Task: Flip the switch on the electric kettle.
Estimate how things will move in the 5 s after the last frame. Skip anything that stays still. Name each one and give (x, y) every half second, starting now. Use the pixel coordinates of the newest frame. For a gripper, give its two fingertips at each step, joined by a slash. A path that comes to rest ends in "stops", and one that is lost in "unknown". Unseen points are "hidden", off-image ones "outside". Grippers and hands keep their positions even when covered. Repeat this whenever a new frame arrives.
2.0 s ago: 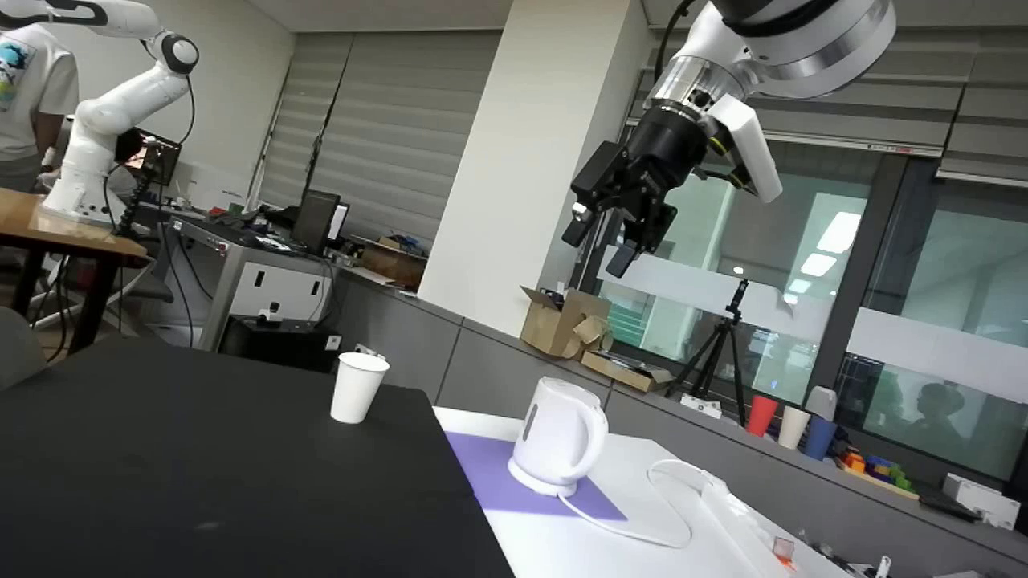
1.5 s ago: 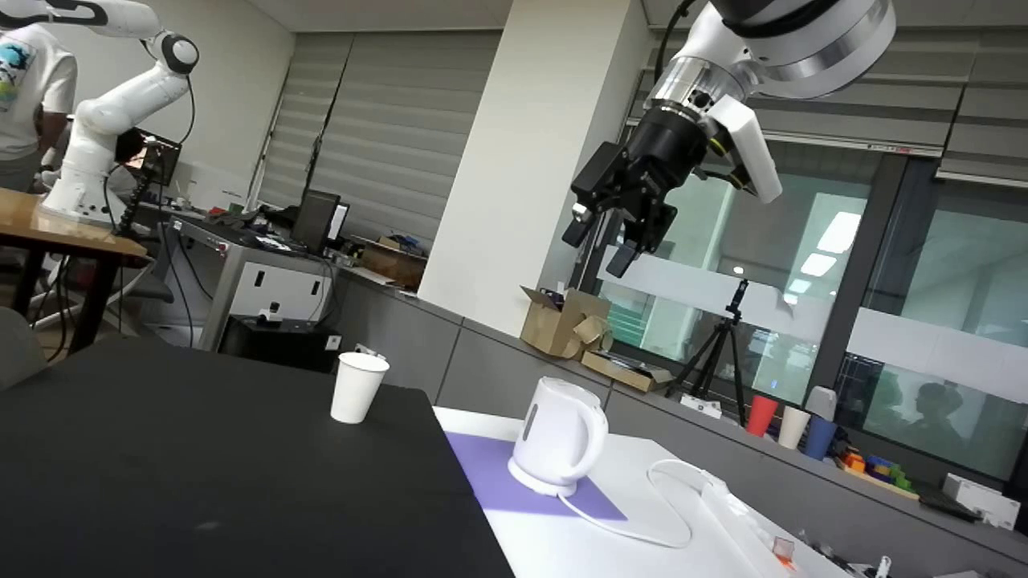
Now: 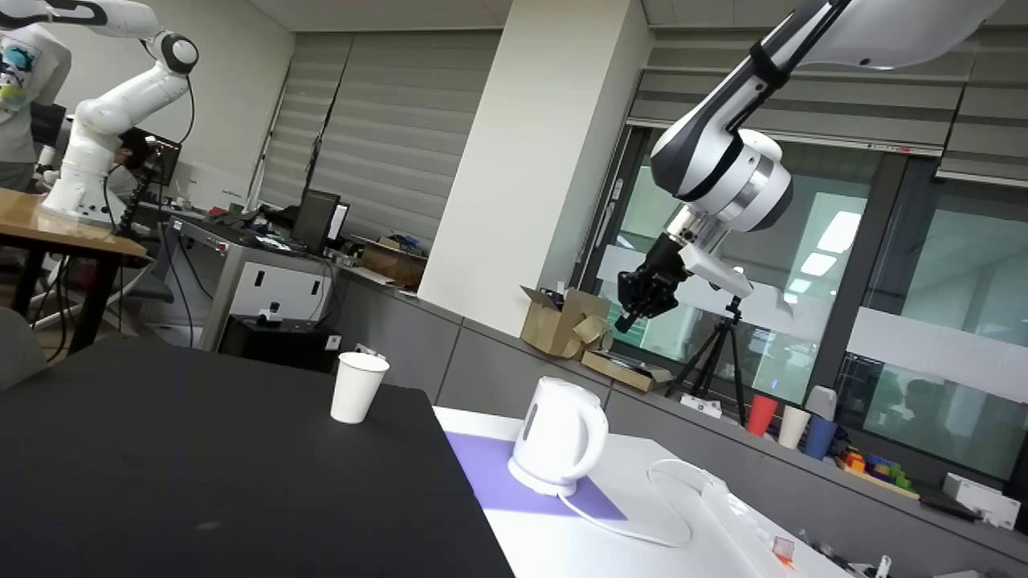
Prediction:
gripper: (620, 330)/(620, 330) (625, 371)/(624, 370) (623, 379)/(622, 379) (623, 379)/(623, 379) (618, 390)/(618, 390) (614, 413)/(613, 413) (611, 423)/(611, 423) stops

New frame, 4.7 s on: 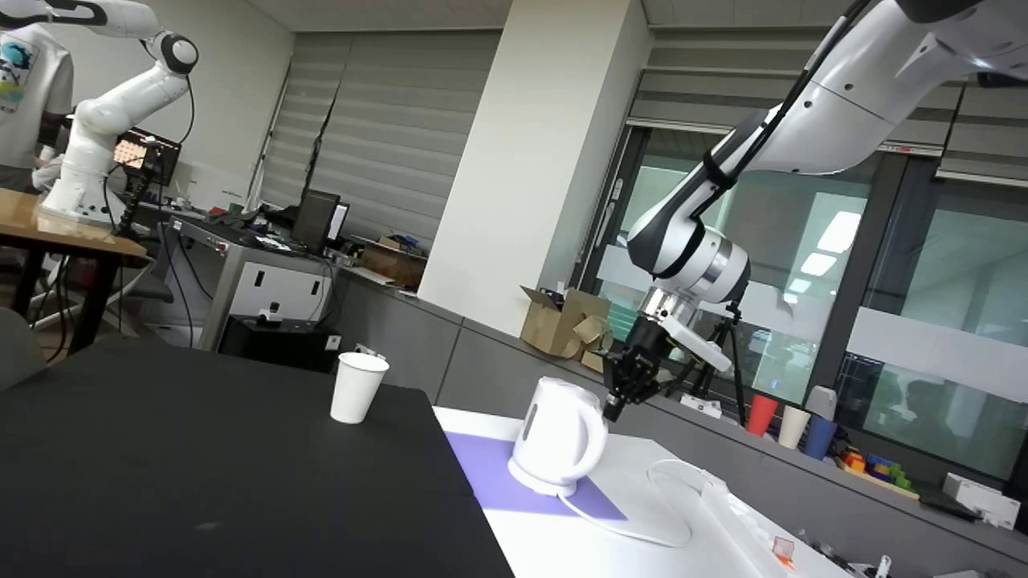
gripper: (610, 420)/(609, 420) (610, 434)/(609, 434) (607, 434)/(607, 434) (604, 414)/(604, 414) (601, 413)/(601, 413) (602, 416)/(601, 416) (603, 419)/(603, 418) (606, 422)/(606, 422) (595, 399)/(595, 399) (613, 367)/(608, 365) (635, 354)/(615, 351)

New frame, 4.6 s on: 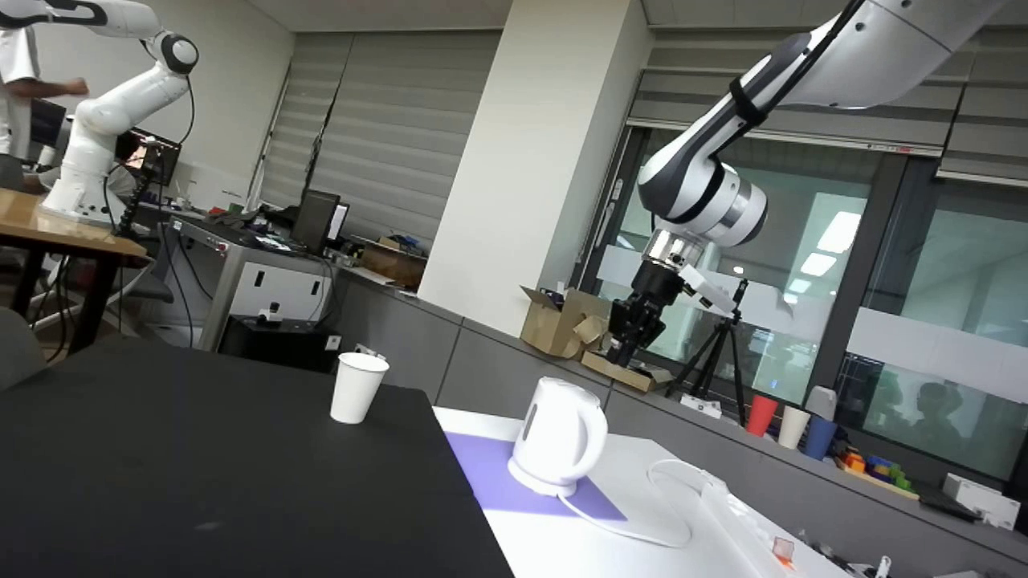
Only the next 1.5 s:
gripper: (620, 365)/(612, 363) (638, 352)/(614, 348) (643, 345)/(611, 336) (644, 346)/(611, 337)

